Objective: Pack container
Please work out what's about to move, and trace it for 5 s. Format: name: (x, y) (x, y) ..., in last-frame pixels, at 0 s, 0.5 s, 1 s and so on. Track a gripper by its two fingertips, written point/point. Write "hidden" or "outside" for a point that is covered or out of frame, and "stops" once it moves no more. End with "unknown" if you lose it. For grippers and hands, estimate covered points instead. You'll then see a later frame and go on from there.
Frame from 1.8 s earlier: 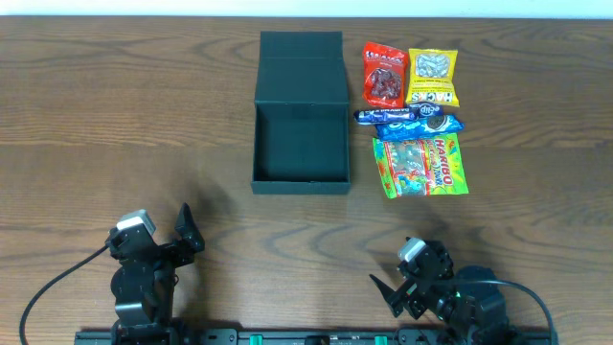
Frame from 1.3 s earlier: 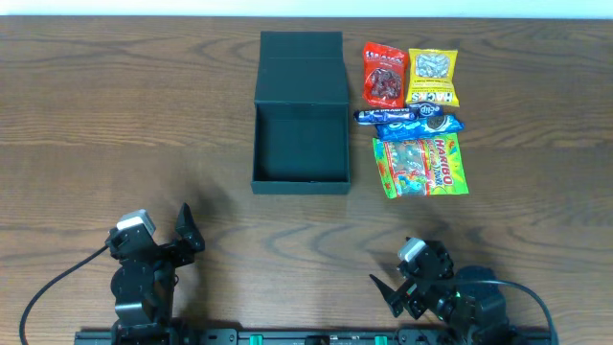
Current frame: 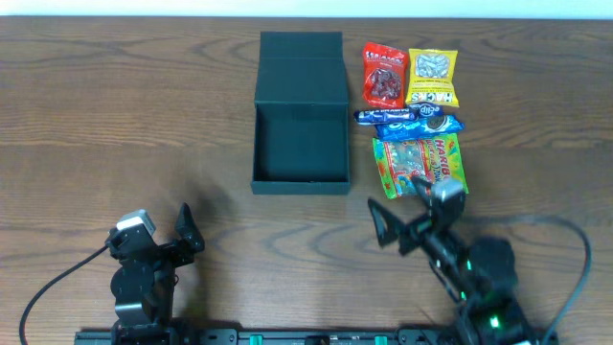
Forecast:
green Haribo candy bag: (420, 166) (420, 166) (420, 166) (424, 160) (389, 147) (334, 133) (300, 138) (290, 149) stops
right gripper: (370, 199)/(415, 176) (380, 157)/(436, 155) (393, 159)/(450, 161) (406, 157)/(437, 159) (377, 146)/(393, 150) (328, 135)/(341, 143) (296, 140)/(307, 149) (285, 151)/(296, 159) (290, 151)/(300, 160) (286, 151)/(296, 160) (287, 136)/(298, 145)

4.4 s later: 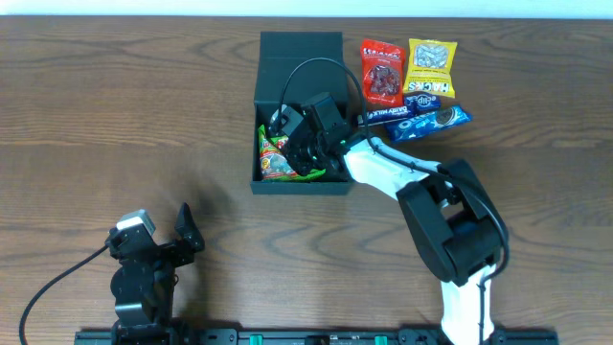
blue Oreo pack: (429, 124) (429, 124) (429, 124) (429, 124) (429, 124) (431, 129) (429, 135) (369, 111) (329, 133) (332, 148) (332, 148)
right gripper: (286, 153)/(297, 162) (284, 141)/(294, 150) (303, 114)/(312, 124) (364, 113)/(383, 114) (414, 111)/(447, 148) (420, 114)/(447, 146) (418, 123)/(437, 138) (359, 106)/(379, 107) (317, 128)/(339, 127) (309, 134)/(360, 137) (361, 63)/(406, 67)

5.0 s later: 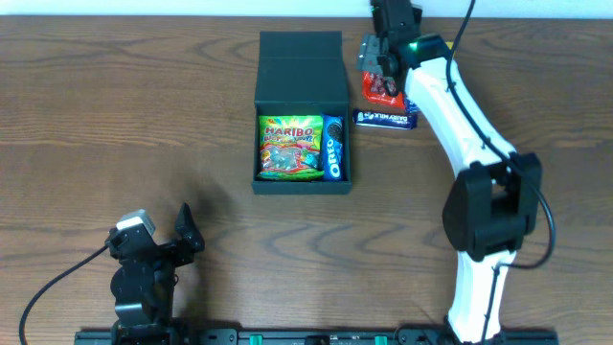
red Hacks candy bag: (382, 72) (382, 72) (381, 70) (352, 69) (299, 128) (288, 133) (282, 139) (282, 142) stops
right gripper: (361, 63)/(406, 67) (358, 81)/(404, 83) (367, 78)/(385, 79) (340, 79)/(358, 80) (284, 135)/(303, 135) (275, 138)/(293, 138) (269, 147)/(287, 144) (270, 155)/(286, 150) (273, 161)/(287, 155) (334, 101)/(353, 96) (407, 61)/(440, 66)

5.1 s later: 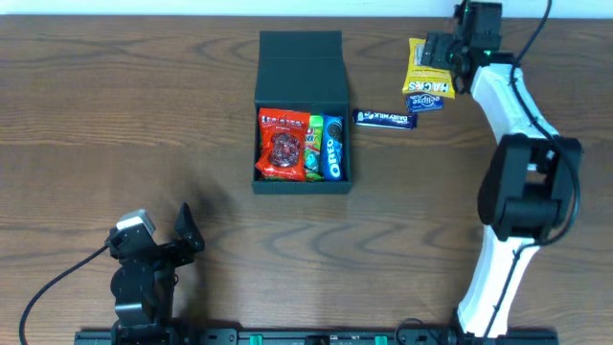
yellow Hacks candy bag: (430, 68) (430, 68) (433, 65) (383, 84) (318, 110) (283, 129) (278, 134) (277, 143) stops
right gripper: (423, 56)/(460, 63) (416, 68)/(450, 74) (425, 67)/(442, 70) (376, 83)/(392, 83) (311, 107)/(328, 105) (274, 131)/(291, 129) (269, 139)/(285, 138) (264, 149)/(288, 148) (273, 133)/(296, 129) (279, 145)/(296, 140) (284, 157)/(297, 151)

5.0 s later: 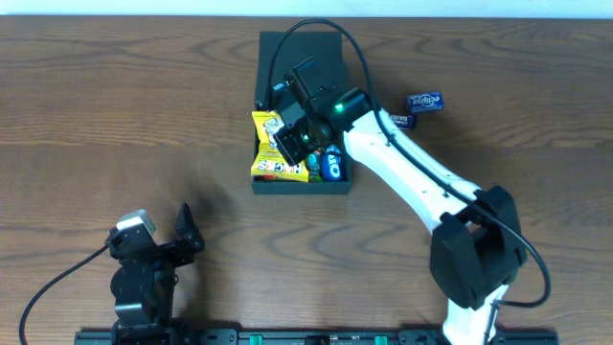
Dairy Milk chocolate bar: (385, 119) (385, 119) (385, 119) (385, 119) (385, 119) (385, 119) (385, 119) (385, 119) (384, 117) (384, 122) (334, 116)
right gripper: (284, 157)/(297, 151) (282, 164)/(293, 158) (294, 151)/(307, 145) (329, 122)/(347, 118) (365, 94)/(387, 92) (373, 91)/(395, 98) (375, 94)/(395, 113) (377, 97)/(396, 128) (378, 106)/(386, 128) (376, 111)/(391, 129) (329, 119)/(347, 121)

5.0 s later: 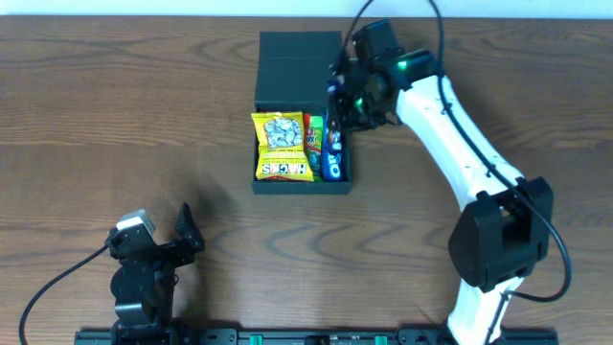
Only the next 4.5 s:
Dairy Milk chocolate bar: (334, 116) (324, 134) (315, 148) stops
small blue Eclipse mint tin: hidden hidden (425, 98) hidden hidden hidden (352, 100) (331, 127) (329, 141) (330, 155)
right gripper: (329, 119)/(347, 121) (371, 98)/(404, 112) (404, 83)/(450, 105) (405, 89)/(447, 104) (406, 95)/(445, 102) (388, 100)/(424, 99) (344, 102)/(376, 93) (322, 130)/(345, 114) (323, 129)/(342, 116) (327, 69)/(349, 80)

